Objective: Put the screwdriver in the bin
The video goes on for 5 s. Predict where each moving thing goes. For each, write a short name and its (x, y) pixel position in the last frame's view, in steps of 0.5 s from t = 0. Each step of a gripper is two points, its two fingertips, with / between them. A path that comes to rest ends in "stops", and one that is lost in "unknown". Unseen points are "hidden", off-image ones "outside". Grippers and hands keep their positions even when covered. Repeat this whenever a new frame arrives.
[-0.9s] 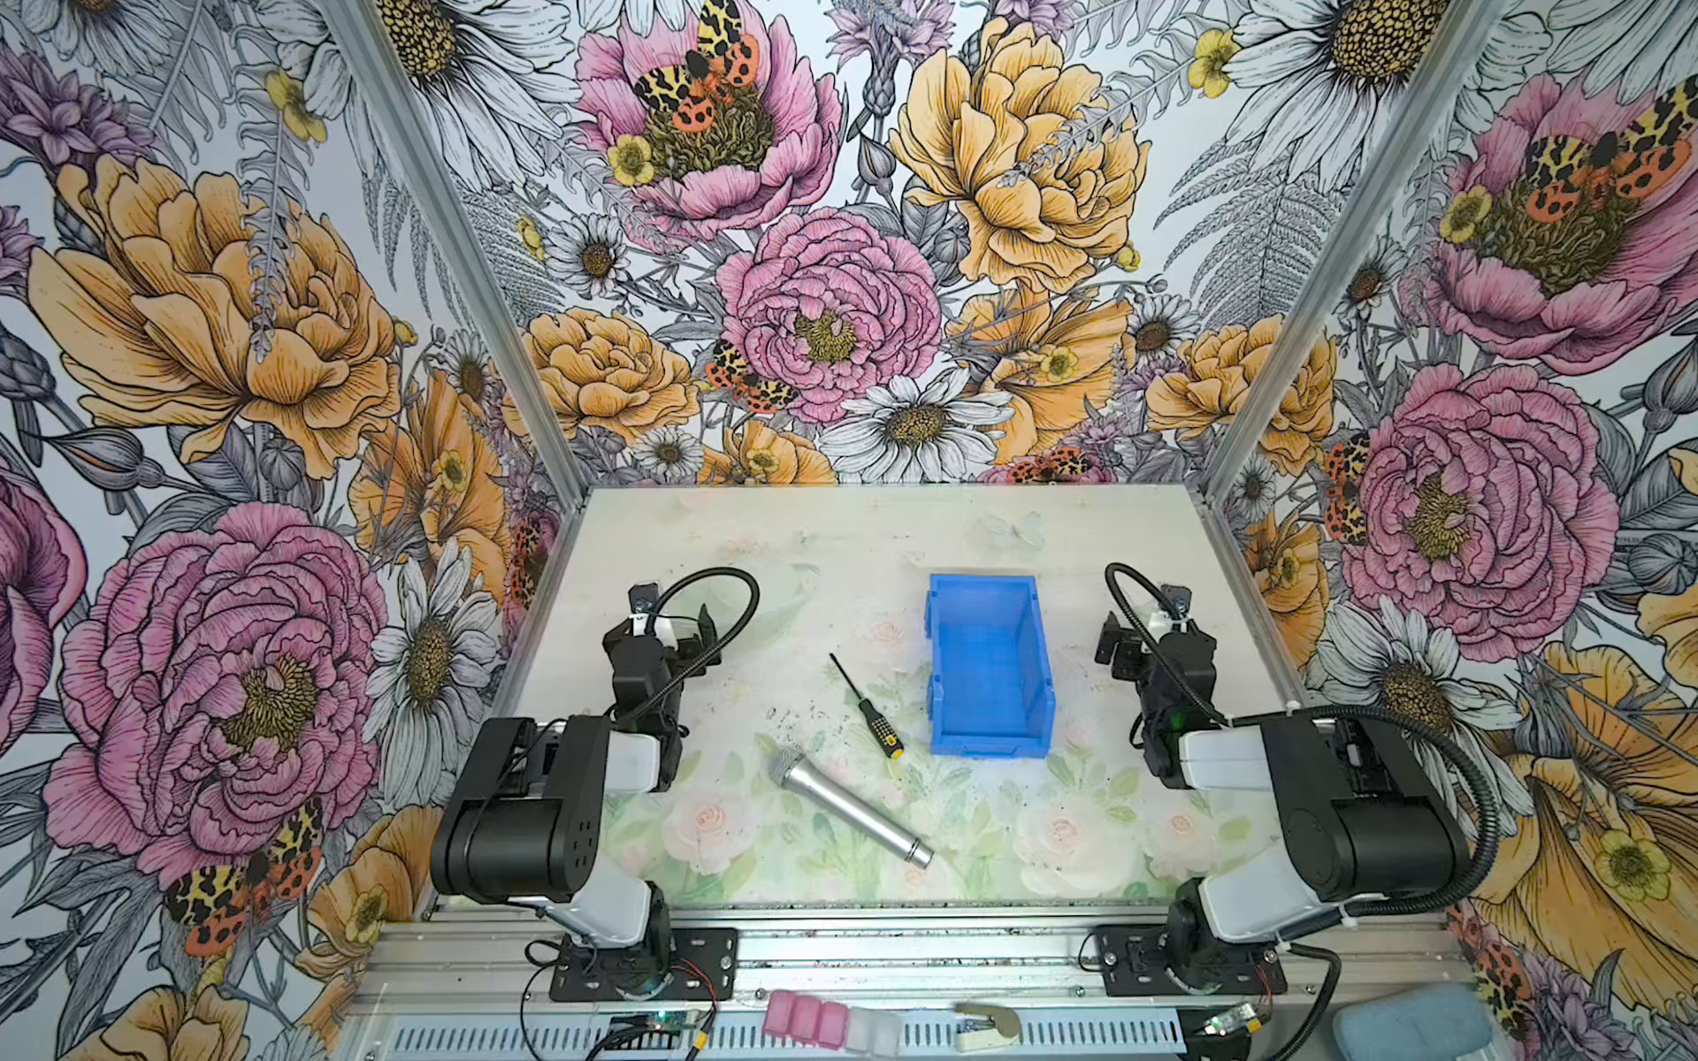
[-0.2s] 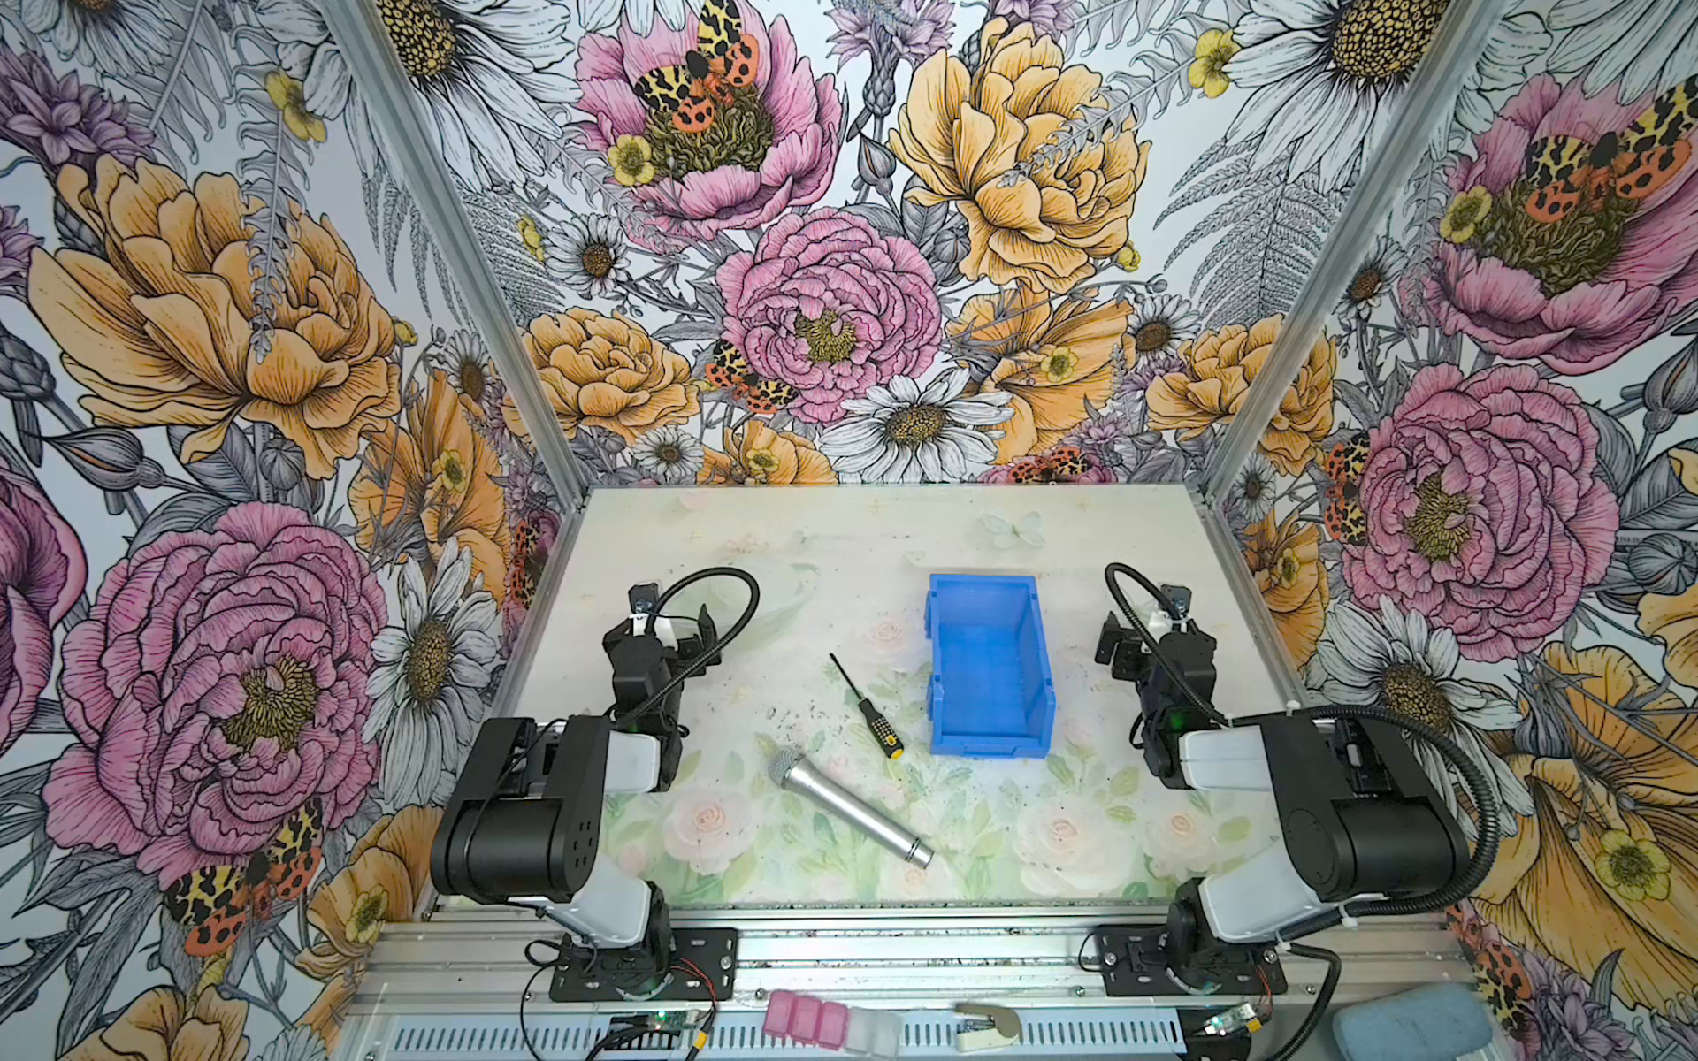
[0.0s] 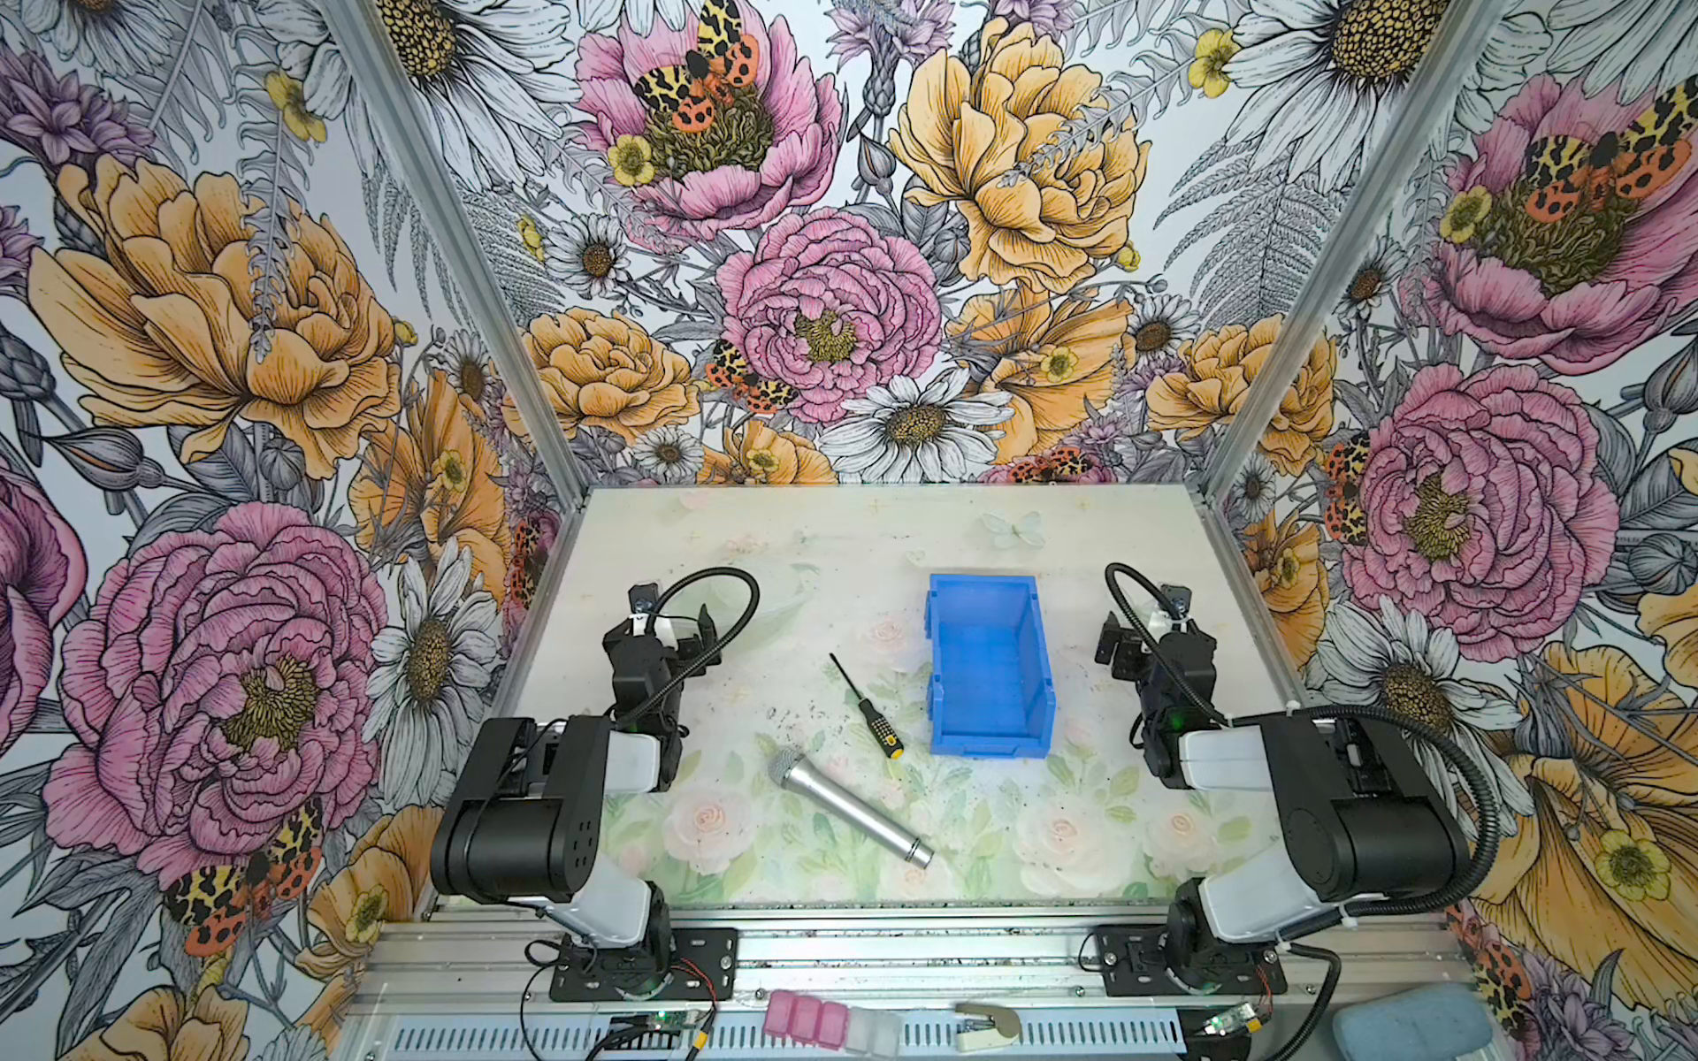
black and yellow screwdriver: (868, 708) (868, 708) (868, 708) (868, 708) (868, 708) (868, 708) (867, 708) (864, 710) (853, 700) (904, 680) (976, 664)
left gripper: (645, 610)/(706, 607) (639, 598)/(699, 595) (632, 585)/(693, 583) (675, 605)/(732, 597) (757, 658)/(806, 641) (829, 705)/(873, 683) (850, 725)/(893, 710) (854, 727)/(886, 716) (848, 719)/(872, 711) (893, 697)/(918, 694) (958, 680)/(985, 684)
right gripper: (1109, 615)/(1167, 615) (1115, 595)/(1174, 595) (1121, 576)/(1180, 576) (1106, 587)/(1151, 577) (1071, 628)/(1092, 601) (1036, 664)/(1039, 624) (1033, 669)/(1036, 629) (1039, 670)/(1041, 629) (1043, 666)/(1047, 624) (1066, 660)/(1076, 616) (1095, 656)/(1110, 611)

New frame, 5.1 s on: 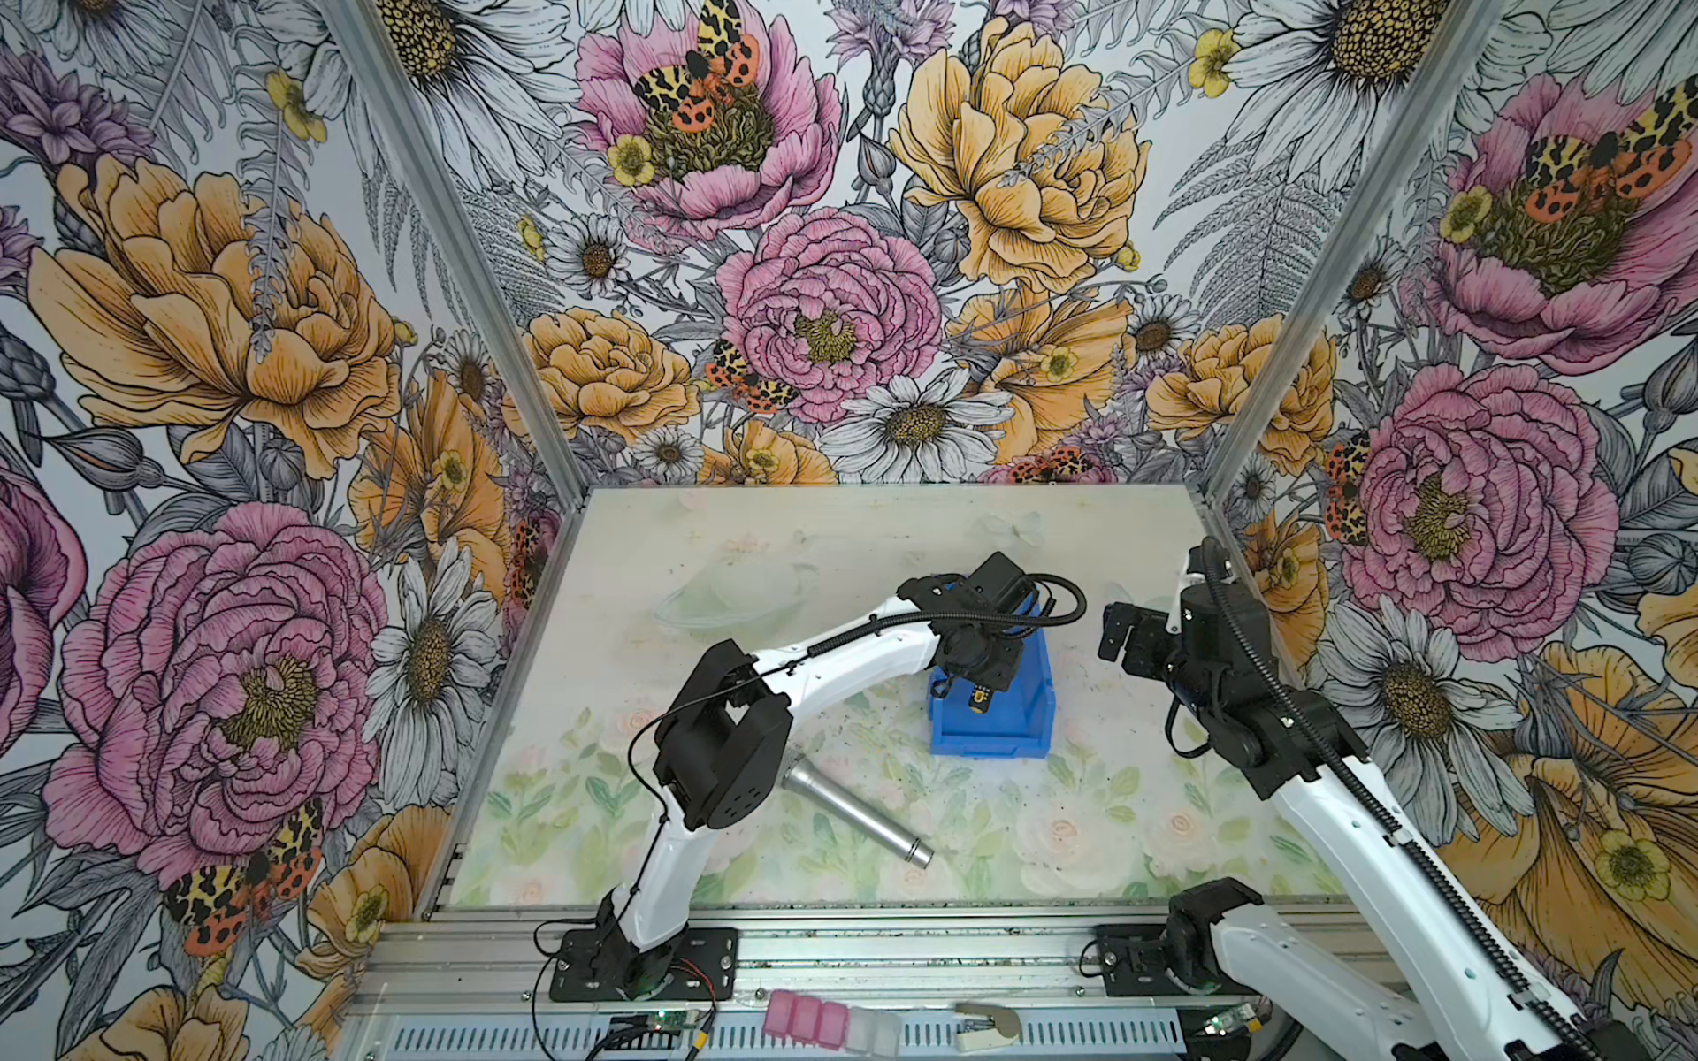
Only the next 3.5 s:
black and yellow screwdriver: (990, 660) (988, 670) (992, 677) (1000, 682) (1010, 686) stops
left gripper: (971, 676)/(998, 682) (967, 686)/(994, 692) (971, 693)/(1000, 700) (962, 689)/(993, 693) (889, 646)/(917, 633) (716, 607)/(769, 602) (666, 618)/(729, 616) (645, 611)/(706, 609)
right gripper: (1101, 655)/(1117, 610) (1111, 657)/(1127, 612) (1120, 657)/(1139, 612) (1129, 658)/(1151, 614) (1138, 674)/(1163, 635) (1130, 655)/(1181, 649) (1114, 622)/(1172, 622) (1109, 611)/(1168, 611)

